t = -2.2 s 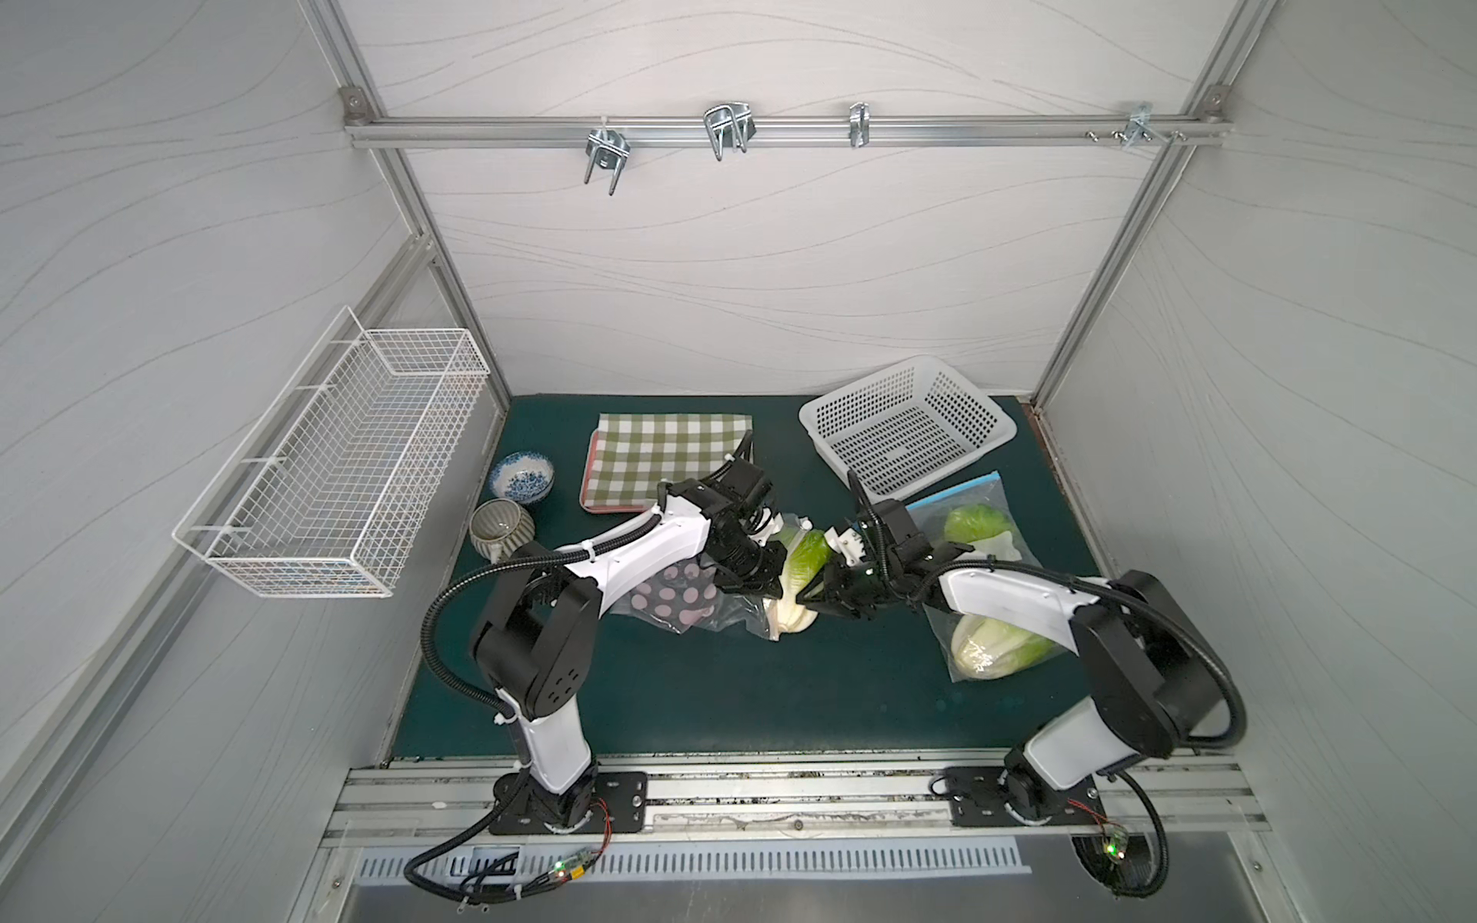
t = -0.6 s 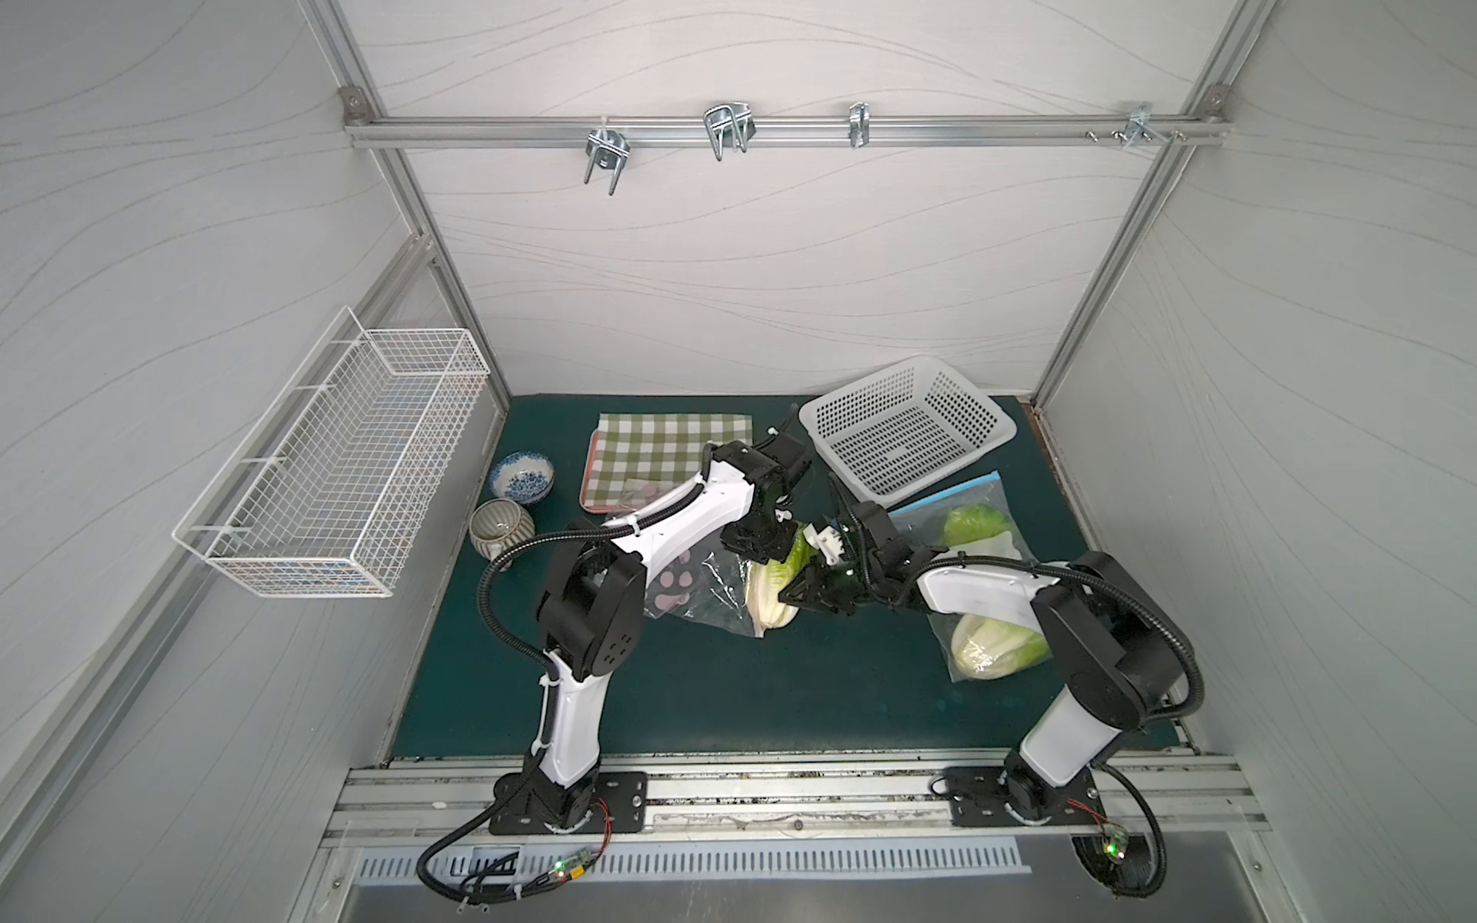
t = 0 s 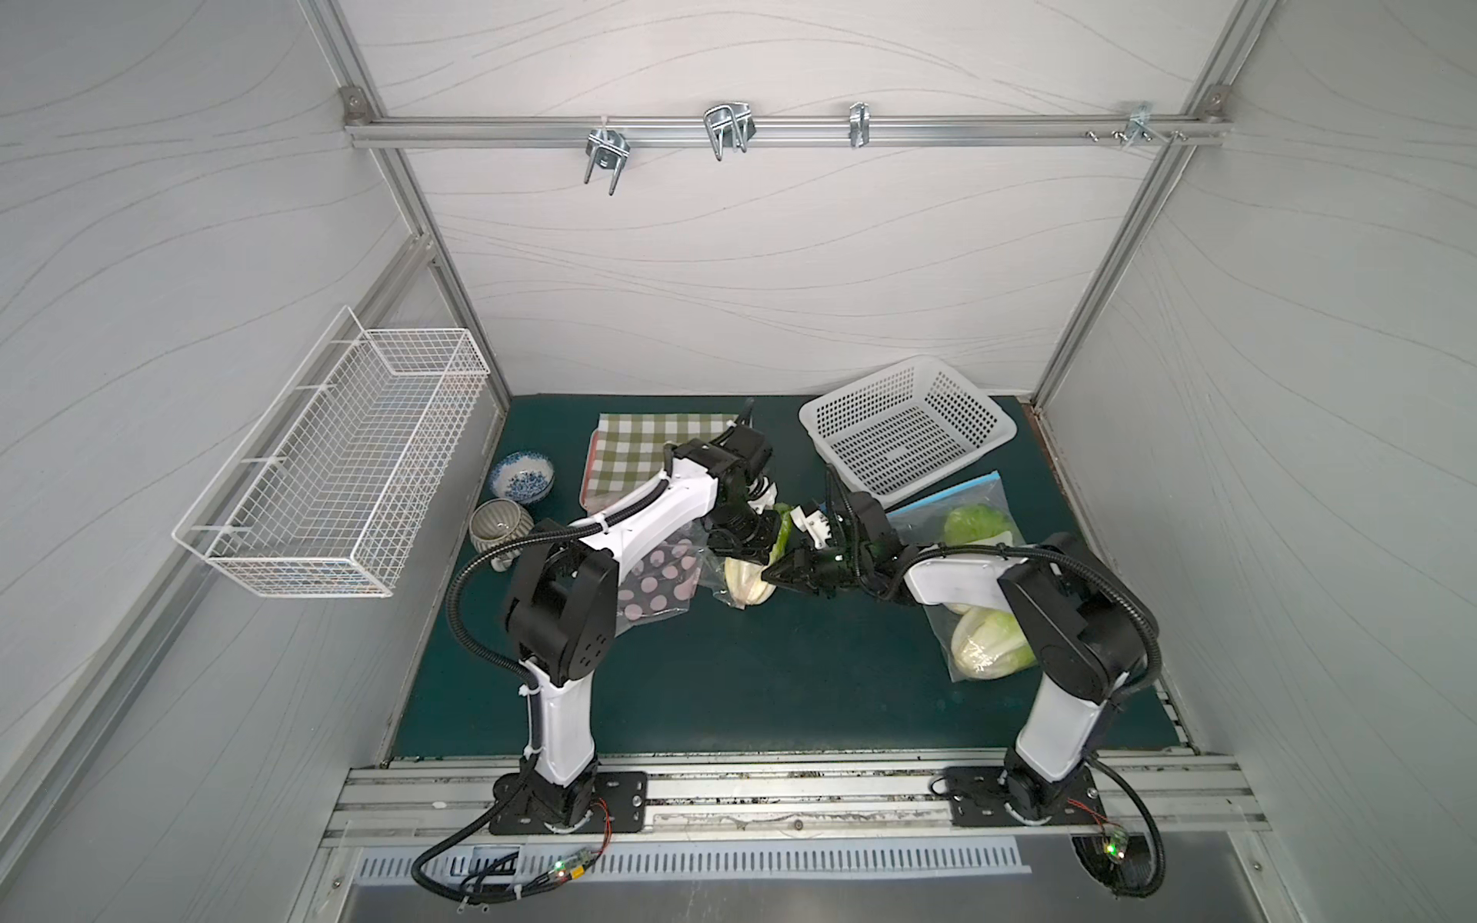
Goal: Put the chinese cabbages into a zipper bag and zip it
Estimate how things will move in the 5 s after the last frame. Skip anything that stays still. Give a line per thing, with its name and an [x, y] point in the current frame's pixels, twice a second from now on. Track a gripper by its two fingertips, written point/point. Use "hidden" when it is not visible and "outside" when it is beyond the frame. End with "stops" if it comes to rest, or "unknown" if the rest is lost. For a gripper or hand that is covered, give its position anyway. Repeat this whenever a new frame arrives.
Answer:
chinese cabbage: [759, 556] [775, 554] [776, 548] [777, 543] [778, 534] [776, 530] [778, 555] [791, 604] stops
clear zipper bag with pink dots: [681, 568] [692, 575] [694, 567] [696, 559] [699, 549] [697, 553] [699, 574] [723, 583] stops
robot's left gripper: [768, 563]/[769, 563] [767, 539]/[768, 539] [777, 522]/[777, 521] [796, 525]/[796, 525] [802, 531]/[802, 531] [797, 543]/[801, 541] [792, 526]/[793, 526] [785, 473]/[785, 472] [776, 540]/[796, 542] [785, 594]/[807, 612] [790, 592]/[790, 593]
robot's right gripper: [765, 575]/[768, 576] [767, 553]/[777, 555] [815, 517]/[836, 525] [801, 542]/[815, 552] [790, 542]/[793, 545] [790, 543]/[790, 544] [780, 542]/[788, 548] [814, 515]/[830, 519] [835, 602]/[858, 608] [822, 590]/[844, 601] [814, 588]/[832, 597]

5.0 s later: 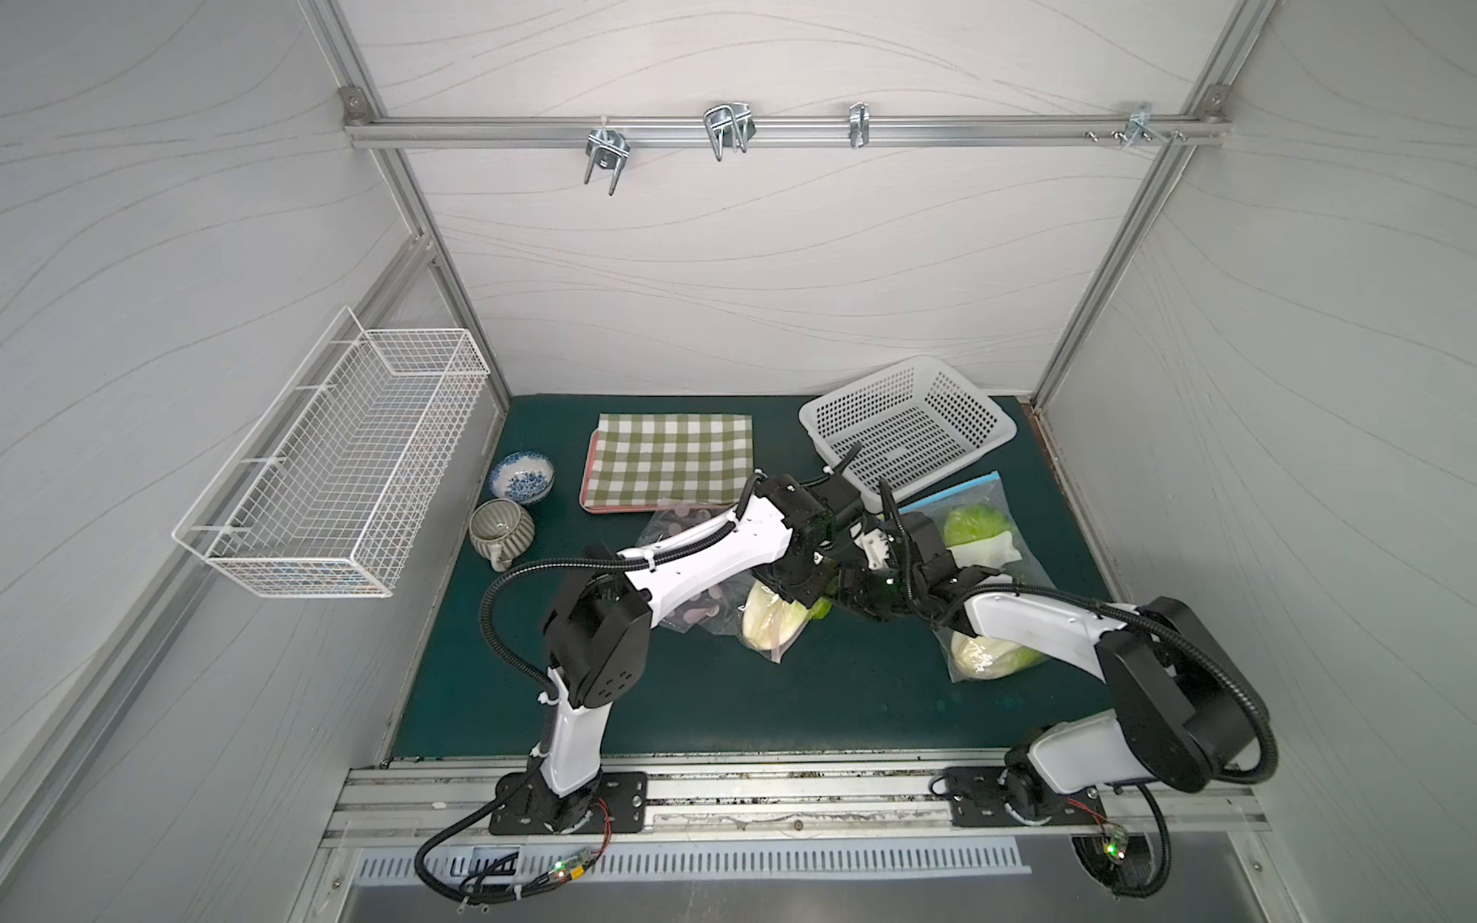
chinese cabbage: [787, 602] [777, 578] [771, 540] [769, 500] [768, 488] [768, 473] [778, 457] [781, 466] [784, 494] [791, 509] [794, 511]
clear zipper bag with pink dots: [727, 581] [704, 587] [698, 580] [700, 569] [699, 563] [695, 542] [713, 515] [732, 506] [735, 534] [739, 555] [744, 557]
robot's left gripper: [790, 592]/[790, 593] [793, 573]/[794, 573] [755, 507]/[755, 507] [763, 483]/[763, 483] [767, 472]/[767, 472] [771, 462]/[771, 462] [775, 462]/[780, 457] [685, 426]/[713, 422] [700, 462]/[723, 471] [716, 476]/[736, 496] [744, 476]/[756, 493]
robot's right gripper: [814, 588]/[832, 597] [786, 576]/[798, 582] [815, 549]/[834, 551] [799, 556]/[822, 554] [780, 519]/[808, 510] [762, 511]/[789, 515] [774, 497]/[780, 495] [802, 508]/[809, 496] [819, 546]/[822, 530] [834, 551]/[836, 535] [833, 555]/[835, 540]

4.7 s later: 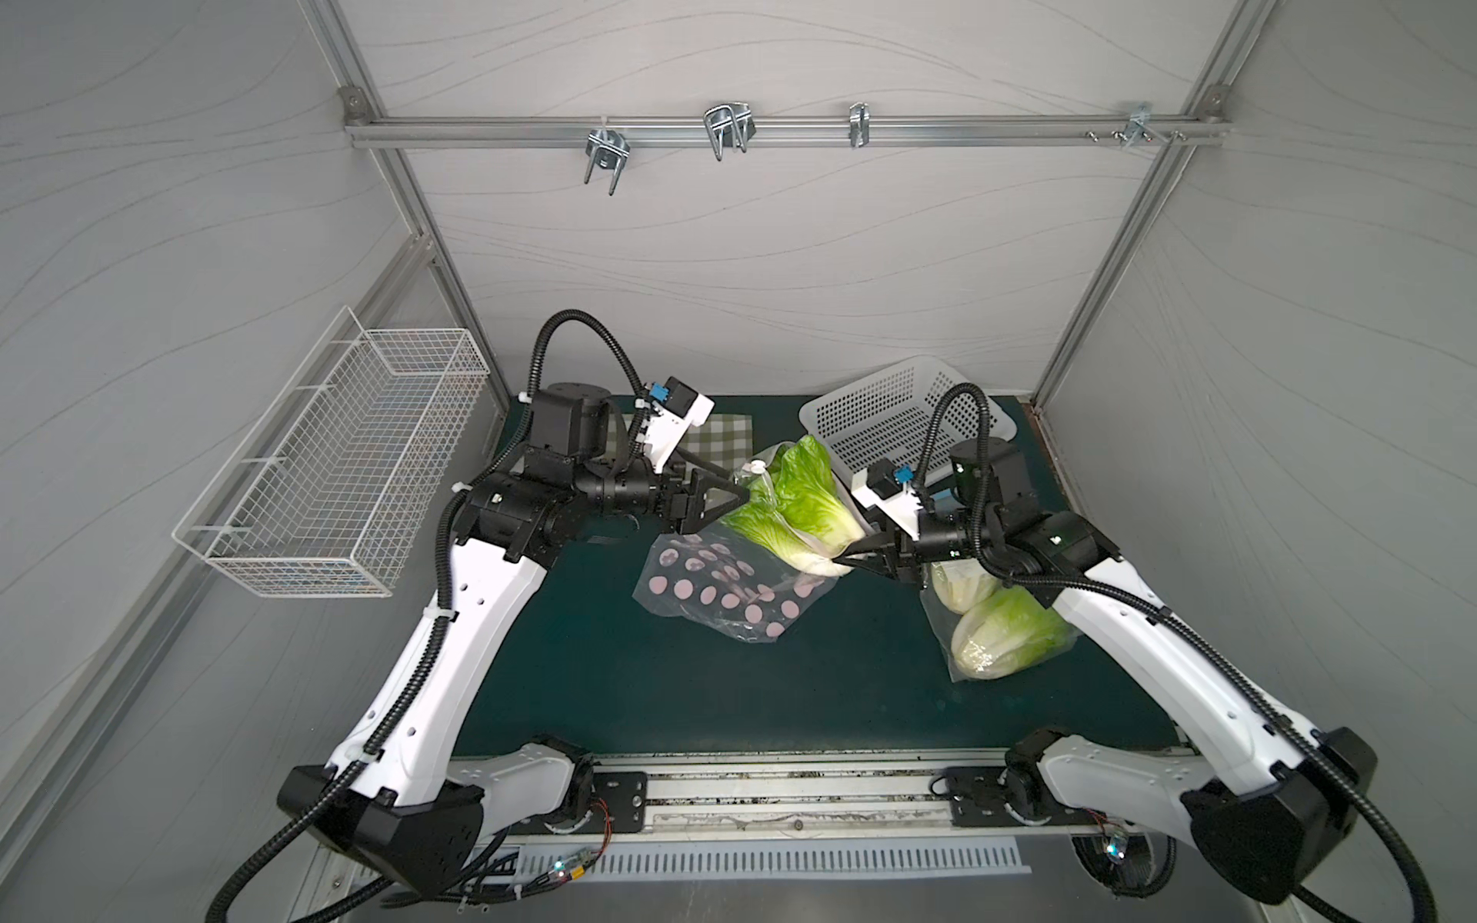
chinese cabbage: [794, 510] [794, 512] [794, 515] [792, 515] [798, 510] [785, 516] [740, 503] [760, 525] [743, 512] stops
clear zipper bag with pink dots: [743, 556] [745, 558] [743, 561] [737, 564] [750, 578] [723, 582] [682, 578] [691, 591] [668, 563] stops
robot's left gripper: [728, 476]/[746, 497] [748, 479]/[755, 490] [754, 473]/[759, 482] [754, 481]/[754, 481] [752, 477]/[752, 477] [748, 480]/[748, 480] [743, 487]/[743, 488] [750, 494]/[751, 494] [771, 504]/[771, 505] [769, 503]/[769, 503] [752, 491]/[752, 491]
robot's right gripper: [833, 553]/[835, 538] [833, 555]/[834, 540] [832, 559]/[833, 543] [830, 559]/[832, 544] [837, 558]/[847, 525] [852, 554]/[868, 519] [850, 503]/[863, 488] [801, 500]/[805, 496] [768, 531]/[771, 527] stops

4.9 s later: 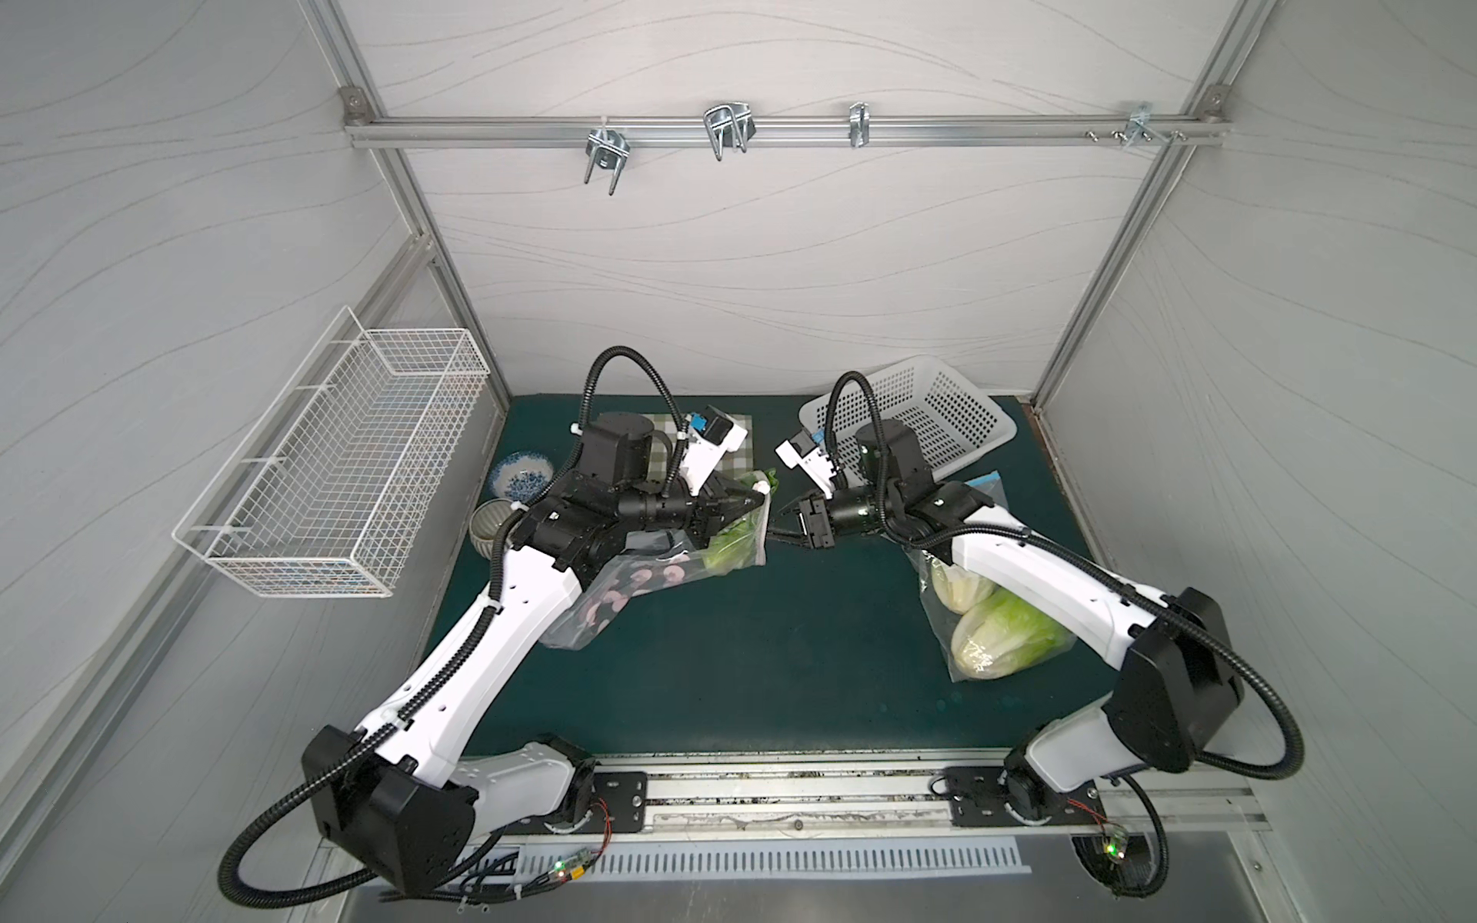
chinese cabbage: [734, 524] [750, 518] [759, 517] [759, 522] [759, 520] [760, 516] [766, 526] [760, 542] [745, 565] [737, 577] [754, 543]
clear zipper bag with pink dots: [660, 568] [677, 578] [687, 588] [686, 597] [687, 595] [686, 583] [697, 594] [698, 604] [685, 615] [678, 618] [698, 592]
robot's left gripper: [762, 498]/[762, 498] [745, 481]/[745, 481] [750, 477]/[750, 477] [746, 476]/[746, 476] [736, 473]/[736, 473] [741, 478]/[741, 478] [756, 488]/[756, 488] [761, 490]/[761, 490] [764, 501]/[764, 501] [771, 514]/[771, 514] [781, 478]/[781, 478]
robot's right gripper: [757, 533]/[762, 528] [790, 524]/[798, 521] [783, 532]/[791, 518] [778, 533]/[779, 532] [798, 520]/[798, 520] [784, 546]/[784, 545] [830, 486]/[846, 475] [784, 492]/[796, 487] [766, 527]/[767, 527] [754, 537]/[754, 537] [775, 499]/[780, 498]

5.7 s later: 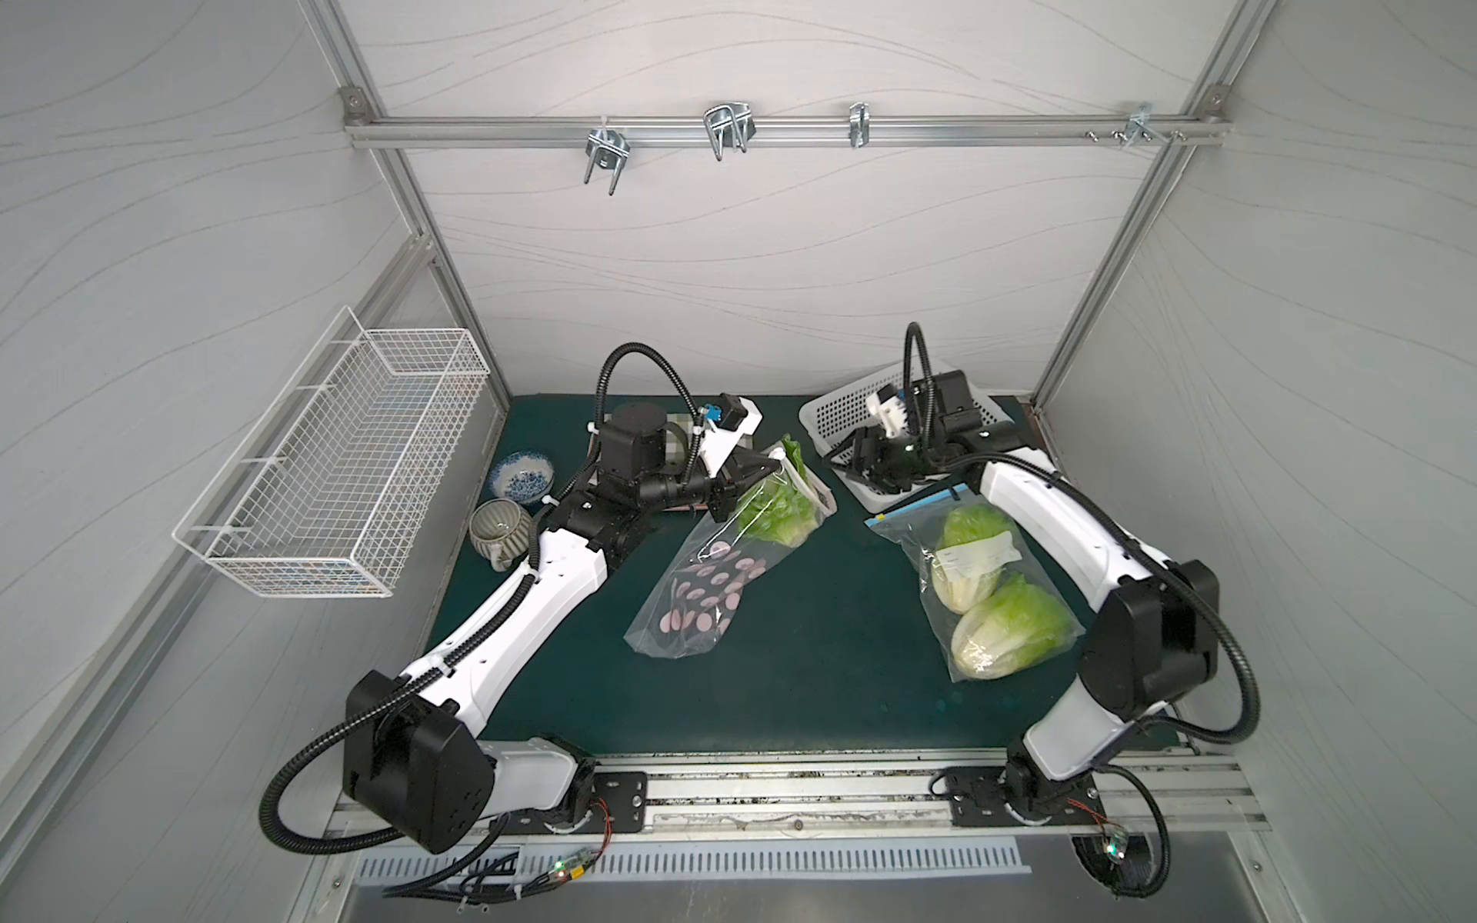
chinese cabbage: [778, 496] [773, 508] [772, 511] [768, 516] [766, 521] [762, 530] [750, 549] [751, 540] [736, 534] [706, 555] [704, 583]
robot's left gripper: [777, 463]/[777, 463] [778, 468]/[778, 469] [778, 470]/[778, 470] [777, 470]/[778, 471] [732, 486]/[732, 486] [717, 498]/[717, 499] [719, 497]/[719, 497] [719, 483]/[720, 483] [722, 467]/[722, 467] [732, 463]/[732, 464] [733, 502]/[733, 502]
robot's right gripper: [829, 457]/[851, 468] [823, 511]/[840, 520] [817, 510]/[832, 517] [812, 521]/[814, 522] [824, 483]/[824, 483] [842, 491]/[842, 491] [846, 504]/[846, 504] [838, 473]/[838, 473] [848, 453]/[854, 456] [839, 491]/[855, 483] [781, 506]/[792, 467]

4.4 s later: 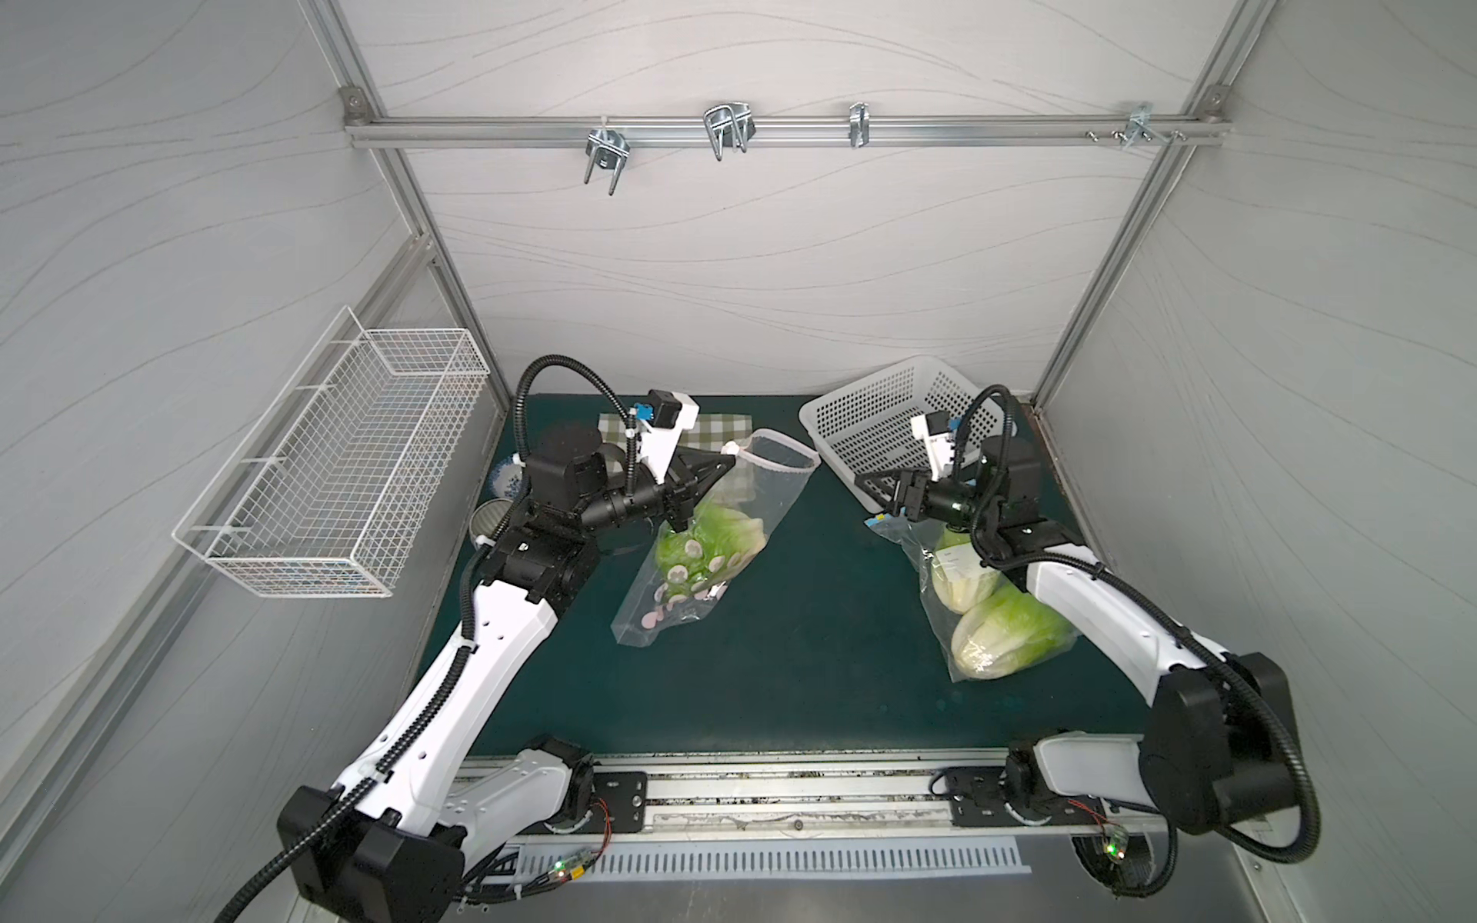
chinese cabbage: [706, 549] [704, 577] [706, 610] [706, 618] [706, 619] [706, 621] [706, 618] [709, 616] [706, 609] stops
clear zipper bag with pink dots: [713, 538] [704, 561] [723, 588] [726, 595] [725, 598] [725, 600] [725, 598] [727, 591] [720, 581] [713, 574] [706, 573]
robot's left gripper: [732, 458]/[732, 458] [731, 494]/[731, 494] [741, 525]/[741, 525] [745, 538]/[746, 538] [746, 548]/[746, 548] [746, 548]/[746, 548] [742, 542]/[742, 542] [731, 521]/[731, 521] [701, 501]/[702, 501] [682, 497]/[682, 497] [665, 494]/[665, 494]
robot's right gripper: [859, 476]/[874, 474] [779, 509]/[790, 473] [772, 523]/[781, 489] [756, 524]/[759, 499] [748, 540]/[747, 526] [745, 543]/[744, 537] [748, 536]/[747, 532] [772, 532]/[773, 529] [808, 528]/[810, 524] [819, 527]/[821, 523] [820, 532]/[823, 529]

